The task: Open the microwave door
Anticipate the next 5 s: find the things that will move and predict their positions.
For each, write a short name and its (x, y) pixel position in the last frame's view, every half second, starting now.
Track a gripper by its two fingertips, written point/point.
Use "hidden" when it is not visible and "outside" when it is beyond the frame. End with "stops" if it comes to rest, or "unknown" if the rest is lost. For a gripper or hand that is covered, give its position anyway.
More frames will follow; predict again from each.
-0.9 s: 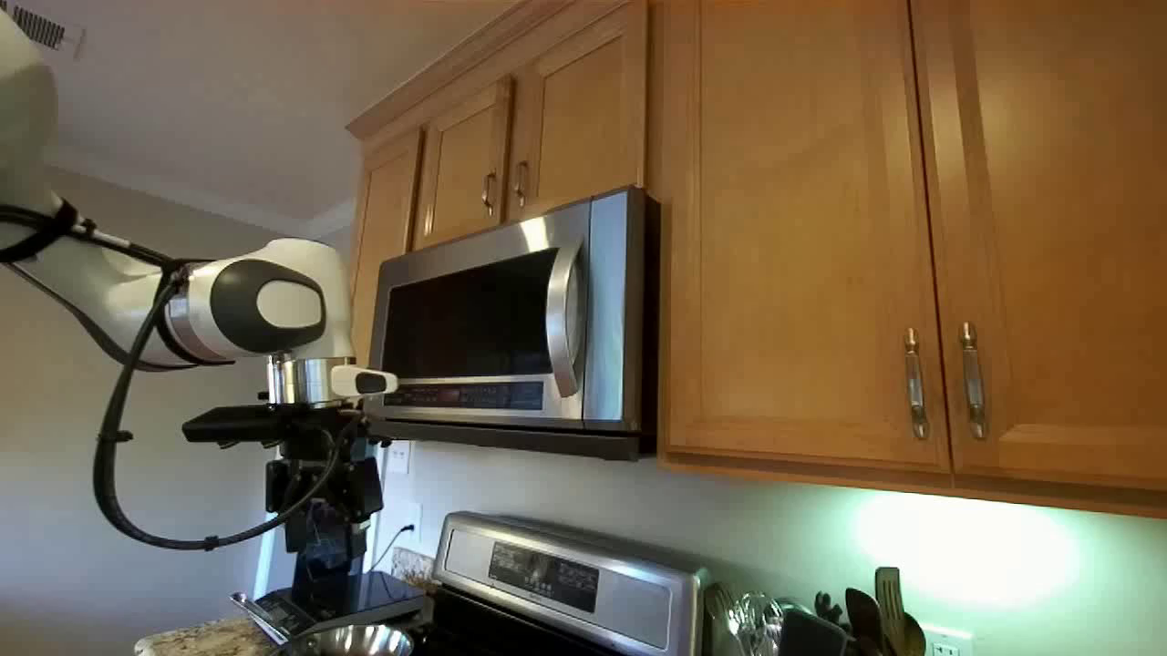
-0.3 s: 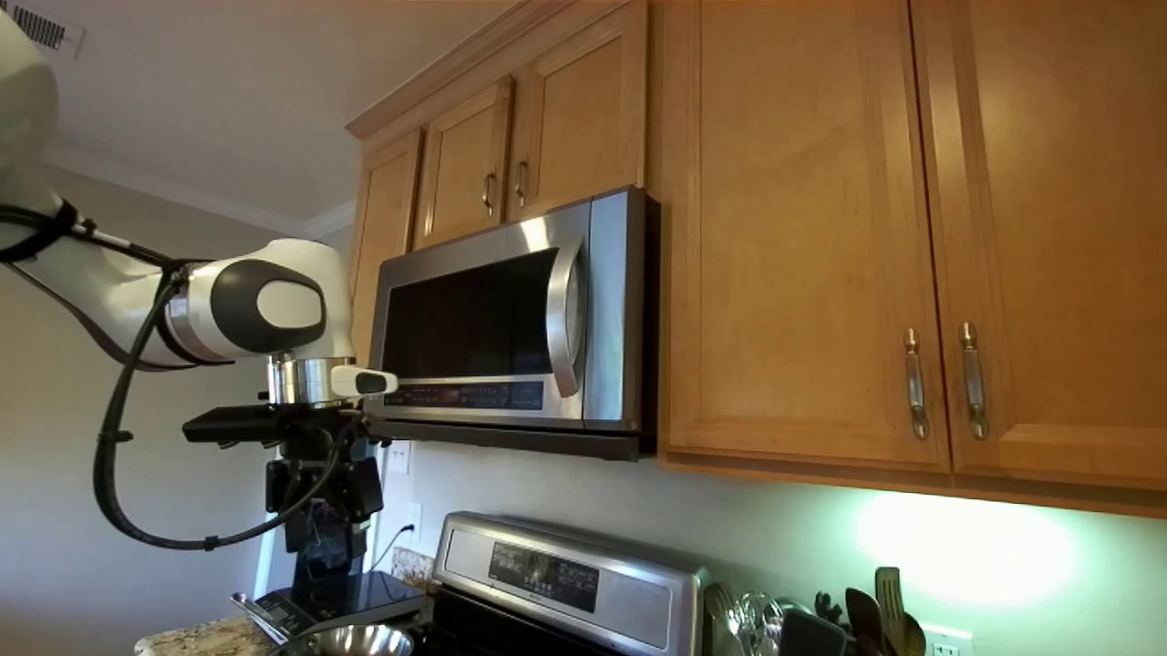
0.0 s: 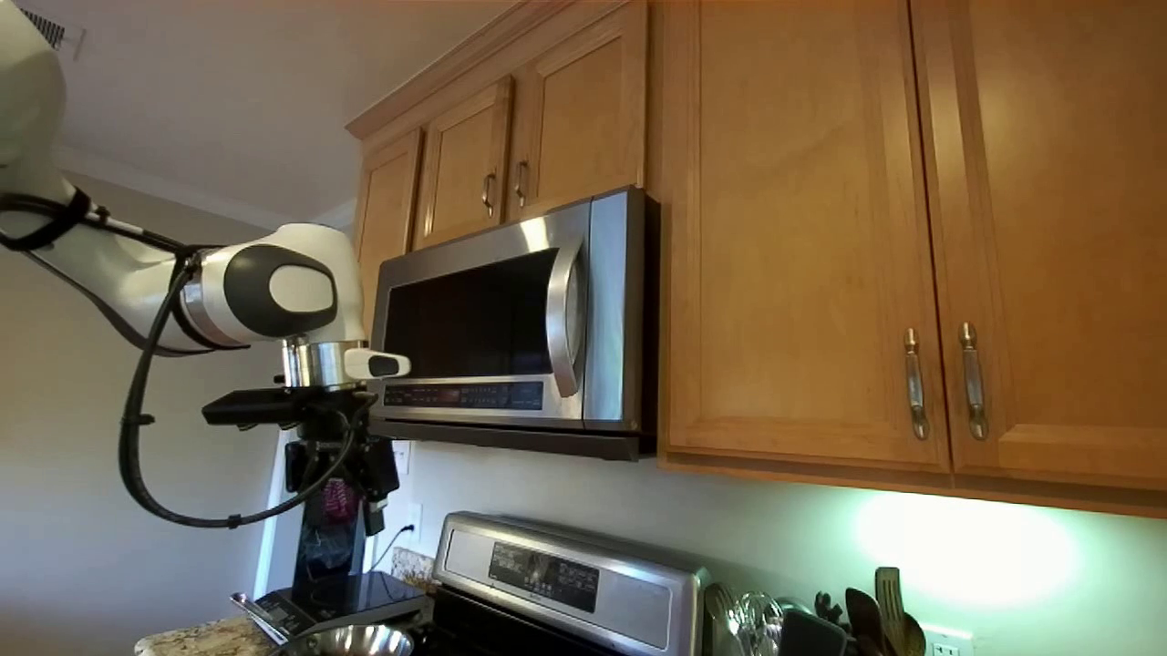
stainless steel microwave door: (478, 321) (478, 321) (478, 321) (478, 321) (478, 321) (478, 321) (478, 321) (478, 321) (477, 320) (464, 316) (439, 313)
robot gripper: (377, 532)/(315, 530) (453, 422)/(399, 430) (498, 386)/(445, 397) (524, 350)/(475, 361) (556, 323)/(510, 335) (583, 319)/(538, 332) (583, 326)/(548, 334) (574, 330)/(553, 333) (569, 329)/(551, 333) (538, 325)/(514, 331) (479, 330)/(440, 343)

